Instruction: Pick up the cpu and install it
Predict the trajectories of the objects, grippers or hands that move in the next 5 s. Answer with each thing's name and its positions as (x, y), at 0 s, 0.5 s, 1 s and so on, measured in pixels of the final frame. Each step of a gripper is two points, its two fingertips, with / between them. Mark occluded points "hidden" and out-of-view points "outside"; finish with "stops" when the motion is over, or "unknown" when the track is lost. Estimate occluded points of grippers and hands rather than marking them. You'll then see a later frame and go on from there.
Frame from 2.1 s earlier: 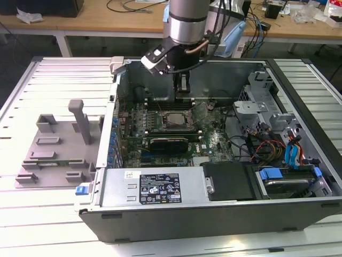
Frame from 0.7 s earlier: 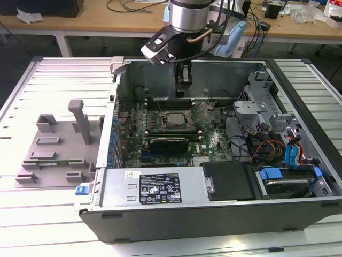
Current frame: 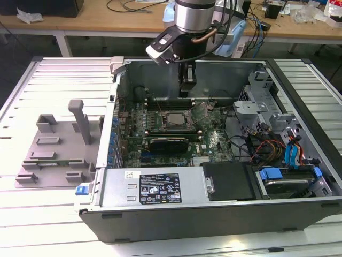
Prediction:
metal CPU socket retention frame: (199, 113) (199, 113) (199, 113) (199, 113) (197, 112) (196, 112) (193, 111) (190, 111) (187, 111) (182, 115) (178, 118)
gripper: (183, 97)/(183, 97) (202, 96)/(202, 96) (212, 100)/(212, 99) (212, 106)/(212, 106) (210, 108)/(210, 108) (205, 108)/(205, 108) (201, 109)/(201, 108) (197, 109)/(197, 108) (193, 109)/(193, 109) (189, 109)/(189, 109) (186, 110)/(186, 110)

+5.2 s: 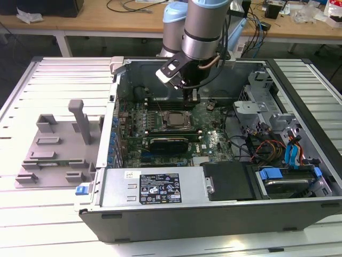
gripper: (185, 110)/(185, 110) (182, 114)/(182, 114) (178, 117)/(177, 117) (173, 117)/(173, 117) (171, 117)/(171, 117) (174, 117)/(174, 117) (170, 116)/(170, 116) (169, 118)/(169, 118) (170, 118)/(170, 118) (176, 115)/(176, 115) (178, 108)/(178, 108)

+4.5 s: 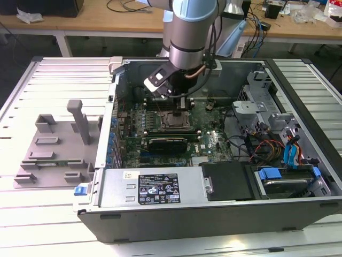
gripper: (176, 115)/(176, 115) (178, 108)/(178, 108) stops

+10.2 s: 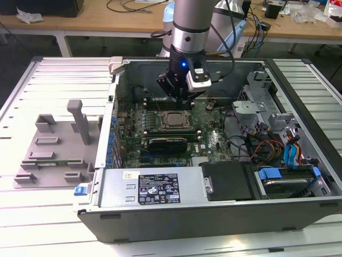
gripper: (179, 109)/(178, 109) (179, 109)/(178, 109) (179, 109)/(179, 109) (179, 109)/(179, 109) (179, 108)/(179, 108) (181, 108)/(181, 108) (182, 106)/(181, 106) (182, 105)/(181, 105) (178, 105)/(178, 105) (170, 104)/(170, 104) (165, 103)/(165, 103)

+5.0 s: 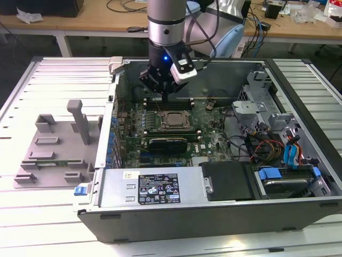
thin metal socket lever: (158, 108) (158, 108) (158, 108) (158, 108) (158, 108) (158, 108) (159, 107) (159, 107) (160, 107) (163, 107) (168, 107)
gripper: (165, 103)/(165, 103) (160, 104)/(160, 104) (157, 105)/(157, 105) (152, 106)/(152, 106) (148, 103)/(147, 103) (147, 100)/(147, 100) (150, 99)/(150, 99) (154, 99)/(153, 99) (155, 99)/(155, 99) (158, 99)/(158, 99) (159, 100)/(159, 100)

